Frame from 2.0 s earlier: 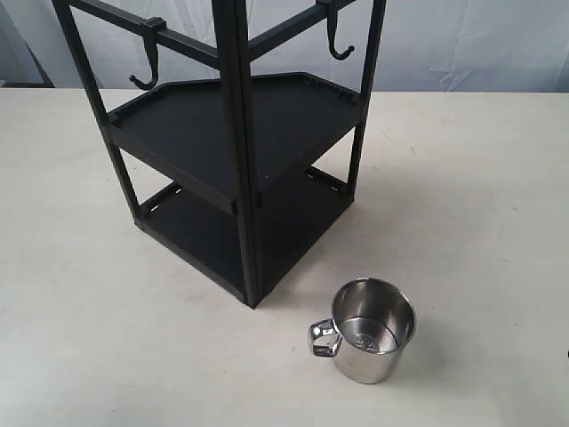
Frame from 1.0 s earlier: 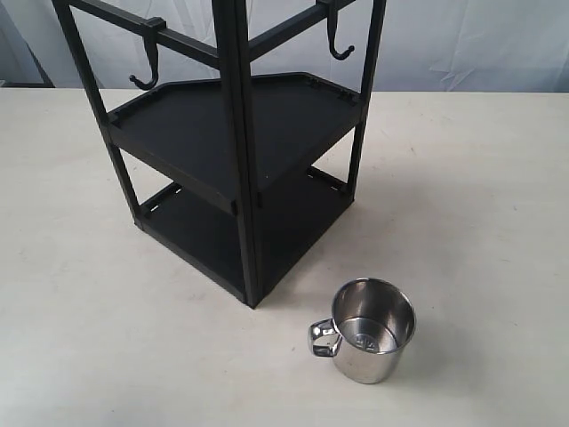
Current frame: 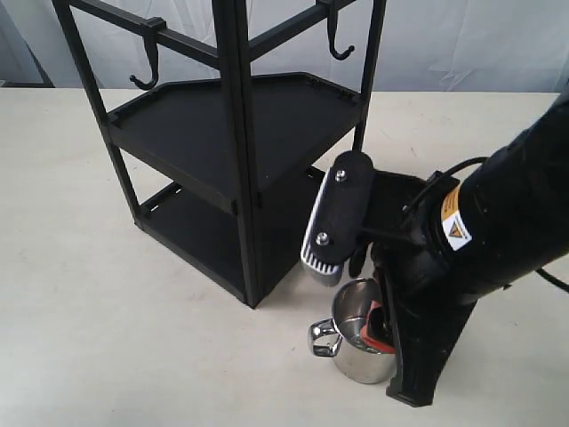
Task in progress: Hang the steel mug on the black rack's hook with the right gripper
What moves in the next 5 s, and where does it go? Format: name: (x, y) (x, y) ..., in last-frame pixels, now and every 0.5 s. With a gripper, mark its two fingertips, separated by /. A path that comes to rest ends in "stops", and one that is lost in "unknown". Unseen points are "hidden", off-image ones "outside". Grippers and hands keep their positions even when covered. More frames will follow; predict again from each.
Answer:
steel mug: (369, 331) (369, 331) (369, 331) (380, 295) (369, 220) (399, 152) (406, 87) (455, 82) (456, 75) (461, 60) (430, 71)
robot's right gripper: (371, 342)/(383, 277) (367, 365)/(376, 302) (352, 381)/(360, 327) (365, 343)/(366, 340) (354, 229)/(355, 226) (390, 153)/(391, 152) (391, 97)/(392, 97) (437, 54)/(438, 55) (472, 71)/(475, 70) (436, 70)/(440, 69) (355, 115)/(358, 113)

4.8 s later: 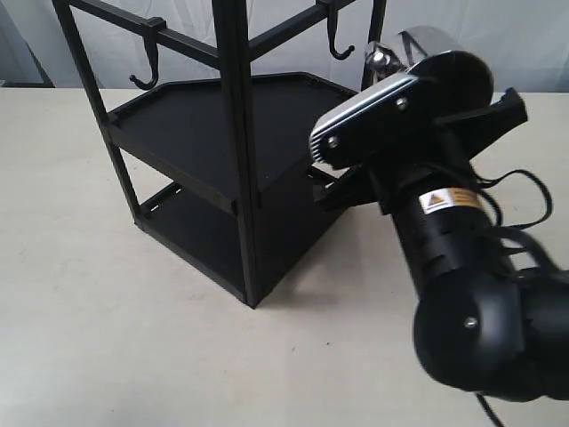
steel mug: (435, 68) (422, 75) (412, 71) (403, 69) (395, 72) (382, 75) (379, 77) stops
black rack with hooks: (236, 142) (236, 142) (236, 142) (236, 142) (236, 142) (229, 142) (227, 142) (225, 142) (223, 143) stops
robot's right gripper: (379, 103)/(383, 101) (369, 99)/(373, 97) (352, 59)/(356, 57) (354, 97)/(357, 95) (342, 99)/(345, 97) (327, 100)/(330, 99) (323, 103)/(326, 101) (327, 102)/(331, 100) (325, 109)/(328, 107) stops

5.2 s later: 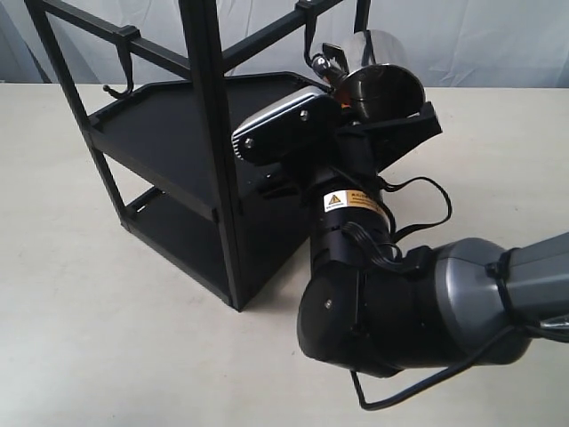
steel mug: (375, 76) (377, 74) (342, 105) (346, 104) (340, 110) (335, 115) (335, 115) (334, 116) (331, 116) (329, 118) (327, 119)
robot's right gripper: (324, 110)/(328, 108) (327, 110)/(330, 108) (302, 144)/(334, 123) (314, 149)/(347, 129) (297, 161)/(329, 138) (293, 165)/(325, 141) (293, 166)/(324, 142) (293, 166)/(323, 141) (293, 166)/(322, 141) (282, 160)/(326, 127) (274, 161)/(320, 125)

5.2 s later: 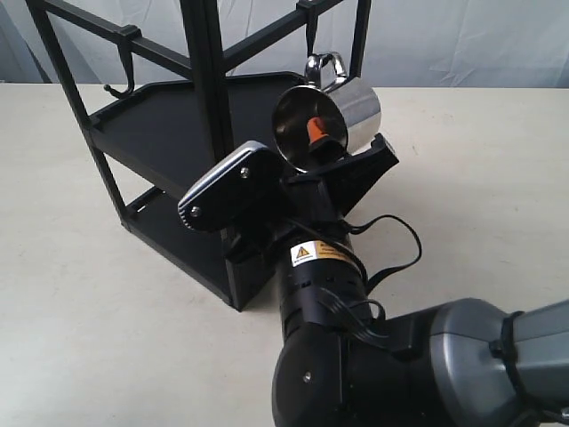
robot's right gripper: (265, 168)/(311, 131) (257, 182)/(302, 143) (240, 213)/(284, 171) (297, 223)/(339, 197) (449, 140)/(497, 129) (566, 73)/outside outside outside outside outside outside

